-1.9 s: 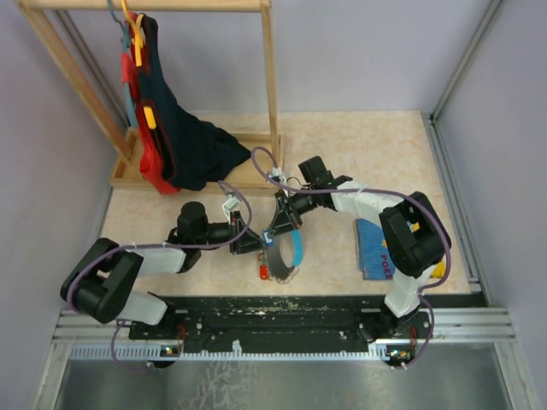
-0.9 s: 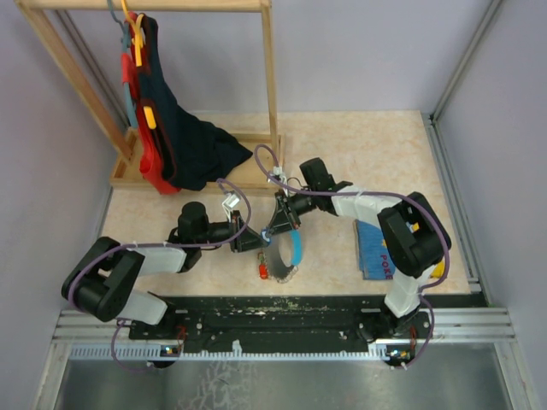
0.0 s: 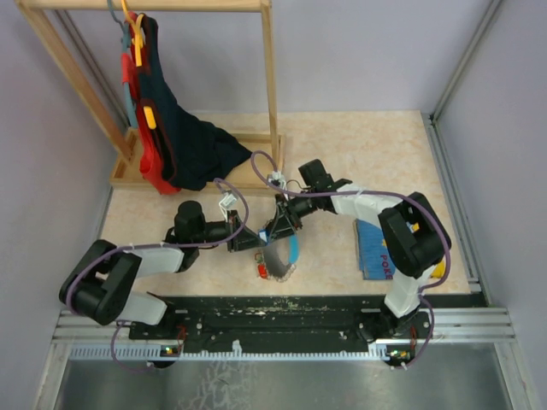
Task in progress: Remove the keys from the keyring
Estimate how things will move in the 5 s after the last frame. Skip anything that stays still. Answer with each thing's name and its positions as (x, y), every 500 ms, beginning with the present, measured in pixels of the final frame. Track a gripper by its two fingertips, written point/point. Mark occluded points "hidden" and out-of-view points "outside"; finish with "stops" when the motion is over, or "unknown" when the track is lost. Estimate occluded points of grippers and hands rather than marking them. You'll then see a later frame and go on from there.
large metal keyring with blue handle and tagged keys: (279, 253) (271, 245) (277, 245) (282, 246) (285, 252) (287, 249) (291, 246) (294, 245) (296, 244) (298, 242) (305, 229)
robot's left gripper: (265, 243)/(265, 243) (268, 242)/(268, 242) (282, 239)/(282, 239) (284, 247)/(284, 247) (283, 249)/(283, 249) (281, 253)/(281, 253) (280, 249)/(280, 249) (277, 249)/(277, 249) (276, 248)/(276, 248) (276, 249)/(276, 250) (272, 243)/(274, 254)
robot's right gripper: (268, 240)/(268, 237) (284, 233)/(280, 212) (296, 242)/(287, 210) (298, 243)/(291, 226) (290, 245)/(285, 232) (289, 239)/(287, 235) (293, 236)/(292, 232) (294, 236)/(293, 232) (295, 235)/(293, 231) (298, 235)/(297, 231) (304, 221)/(302, 217)

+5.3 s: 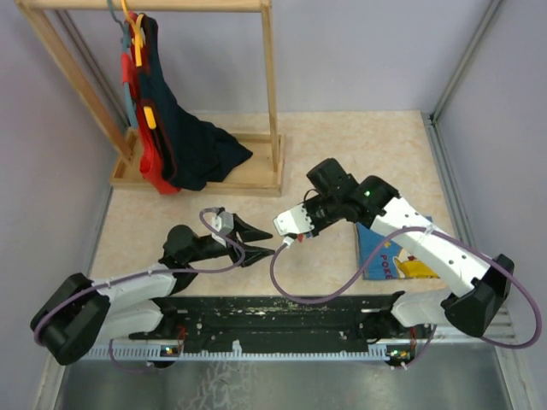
large metal keyring with blue handle and tagged keys: (309, 220) (309, 218) (309, 217) (309, 217) (309, 217) (309, 218) (308, 217) (308, 221) (309, 226) (310, 230) (311, 232)
robot's left gripper: (273, 237)/(275, 251) (290, 236)/(292, 247) (301, 235)/(304, 246) (305, 230)/(309, 242) (306, 227)/(310, 237) (310, 225)/(312, 231) (310, 228)/(310, 228) (302, 237)/(302, 237) (292, 242)/(292, 242) (290, 247)/(290, 247) (290, 250)/(290, 252)
robot's right gripper: (312, 214)/(311, 210) (320, 204)/(318, 201) (316, 206)/(314, 202) (313, 209)/(311, 205) (312, 210)/(310, 206) (312, 211)/(310, 207) (310, 211)/(308, 207) (312, 215)/(310, 211) (309, 220)/(307, 216) (307, 226)/(306, 222) (306, 227)/(304, 223)

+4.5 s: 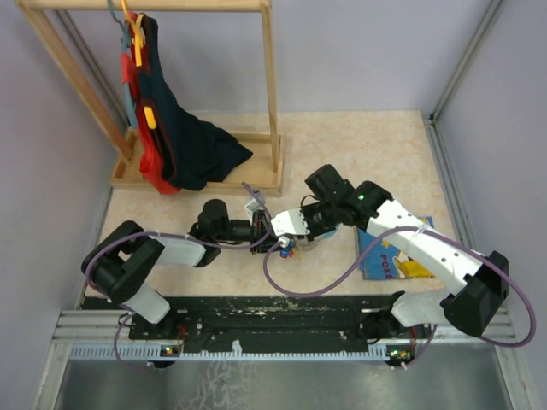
robot's left gripper: (290, 247)/(290, 247) (290, 250)/(290, 252) (291, 251)/(291, 252) (288, 250)/(289, 255) (293, 253)/(295, 260) (298, 252)/(301, 257) (298, 250)/(302, 255) (303, 248)/(306, 251) (304, 248)/(304, 248) (301, 251)/(301, 251) (293, 254)/(293, 254)

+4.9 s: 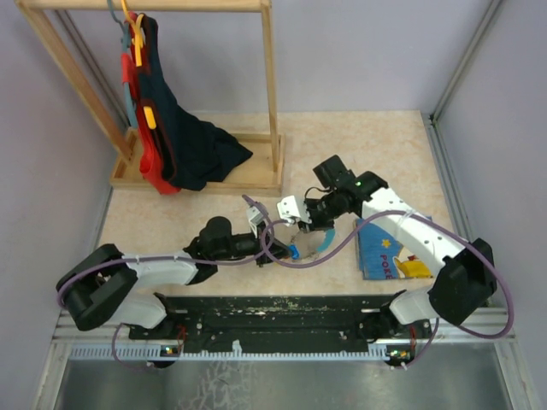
large metal keyring with blue handle and tagged keys: (311, 239) (307, 241) (302, 241) (296, 241) (290, 240) stops
robot's left gripper: (294, 254)/(294, 254) (290, 254)/(290, 254) (285, 254)/(285, 254) (285, 254)/(285, 254) (287, 241)/(287, 241) (284, 234)/(284, 234) (281, 231)/(281, 231) (276, 236)/(276, 236) (279, 235)/(279, 235) stops
robot's right gripper: (304, 230)/(303, 226) (296, 230)/(294, 226) (299, 242)/(296, 230) (303, 237)/(299, 215) (295, 244)/(291, 224) (285, 244)/(284, 225) (284, 245)/(285, 225) (279, 246)/(280, 228) (278, 246)/(278, 232) (278, 240)/(278, 231) (281, 234)/(281, 232)

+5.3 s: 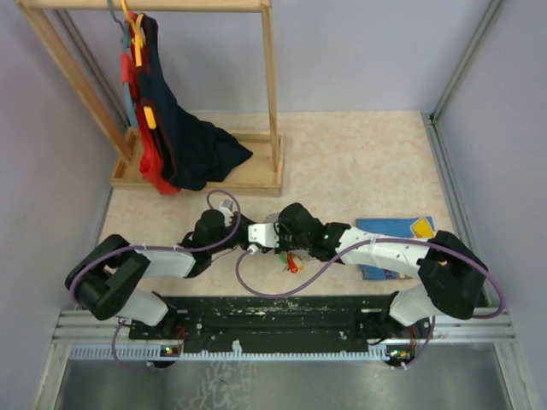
robot's left gripper: (278, 232)/(278, 232) (281, 235)/(282, 232) (274, 235)/(277, 233) (261, 232)/(265, 238) (270, 237)/(272, 246) (280, 235)/(280, 240) (282, 239)/(282, 239) (283, 239)/(283, 239) (283, 239)/(283, 239) (271, 236)/(273, 243) (271, 251)/(272, 254)
robot's right gripper: (282, 232)/(282, 232) (285, 231)/(285, 230) (286, 231)/(286, 230) (288, 232)/(288, 231) (288, 237)/(288, 236) (287, 239)/(287, 238) (288, 239)/(287, 238) (287, 242)/(286, 237) (285, 240)/(285, 240) stops

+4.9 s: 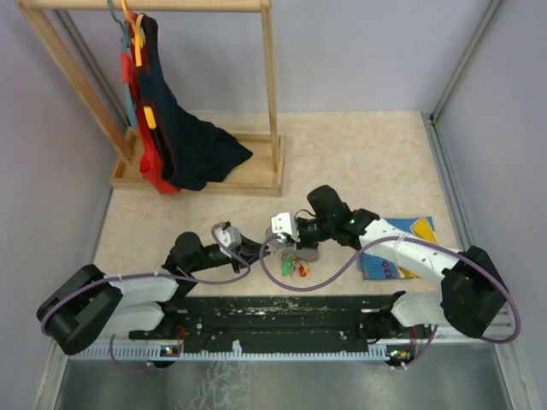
robot's left gripper: (270, 249)/(271, 252) (276, 252)/(276, 255) (276, 248)/(277, 250) (274, 244)/(275, 246) (268, 250)/(269, 252) (274, 257)/(274, 257) (278, 256)/(278, 256) (282, 257)/(283, 259) (284, 258)/(286, 263) (284, 257)/(286, 261) (287, 257)/(287, 257)

